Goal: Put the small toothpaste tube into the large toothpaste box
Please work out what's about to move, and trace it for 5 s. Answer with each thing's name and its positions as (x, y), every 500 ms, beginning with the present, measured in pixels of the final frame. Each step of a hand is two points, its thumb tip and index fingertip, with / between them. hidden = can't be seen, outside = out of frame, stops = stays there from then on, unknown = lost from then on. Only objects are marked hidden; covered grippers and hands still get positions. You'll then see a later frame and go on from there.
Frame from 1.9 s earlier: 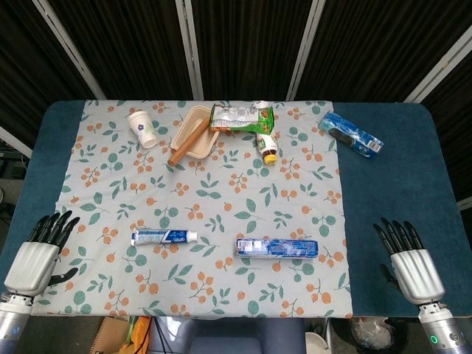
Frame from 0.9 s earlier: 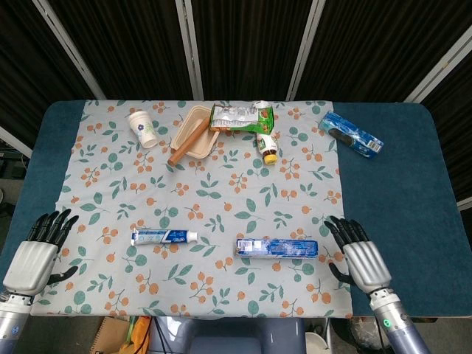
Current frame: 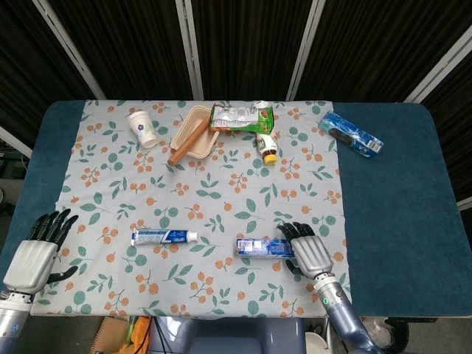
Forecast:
small blue and white toothpaste tube: (164, 237) (164, 237) (164, 237) (164, 237) (164, 237) (167, 240) (180, 213) (206, 204) (226, 212) hidden (293, 209)
large blue toothpaste box: (277, 249) (271, 255) (275, 250) (281, 246) (284, 244) (291, 239) (291, 237) (284, 239) (284, 239) (292, 235) (299, 229)
left robot hand: (77, 267)/(77, 216) (77, 267)/(78, 216) (82, 258)/(86, 216) (123, 248)/(131, 217) (145, 249)/(154, 222) (153, 249)/(163, 225) (164, 221)/(178, 197) (190, 207)/(208, 187) (212, 213)/(231, 195) (243, 193)/(268, 196) (290, 178)/(314, 184)
right robot hand: (288, 261)/(278, 226) (274, 266)/(271, 243) (280, 260)/(278, 238) (287, 256)/(285, 234) (290, 254)/(289, 231) (296, 249)/(296, 226) (296, 249)/(297, 225) (289, 251)/(291, 227) (289, 252)/(290, 227) (290, 247)/(295, 222) (300, 245)/(306, 218)

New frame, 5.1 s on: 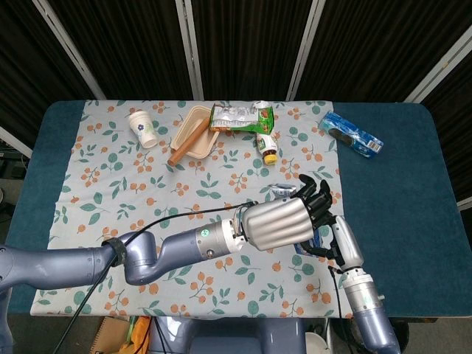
small blue and white toothpaste tube: (293, 209) (296, 195) (327, 175) (398, 174) (384, 173) (388, 174) (388, 184) (379, 190) hidden hidden hidden
large blue toothpaste box: (301, 228) (304, 223) (326, 206) (369, 190) (361, 194) (365, 193) (373, 190) (375, 190) (370, 190) (328, 212) (292, 241)
left robot hand: (300, 176)/(324, 181) (310, 158)/(338, 163) (254, 158)/(278, 160) (111, 213)/(123, 181) (88, 251)/(96, 215) (90, 256)/(99, 220) (89, 255)/(97, 219) stops
right robot hand: (302, 244)/(309, 217) (305, 239)/(318, 212) (318, 214)/(336, 194) (353, 201)/(381, 191) (348, 201)/(374, 188) (351, 201)/(379, 189) (356, 200)/(385, 192) (354, 200)/(383, 192) (352, 201)/(381, 191) (319, 223)/(339, 202) (292, 253)/(300, 231)

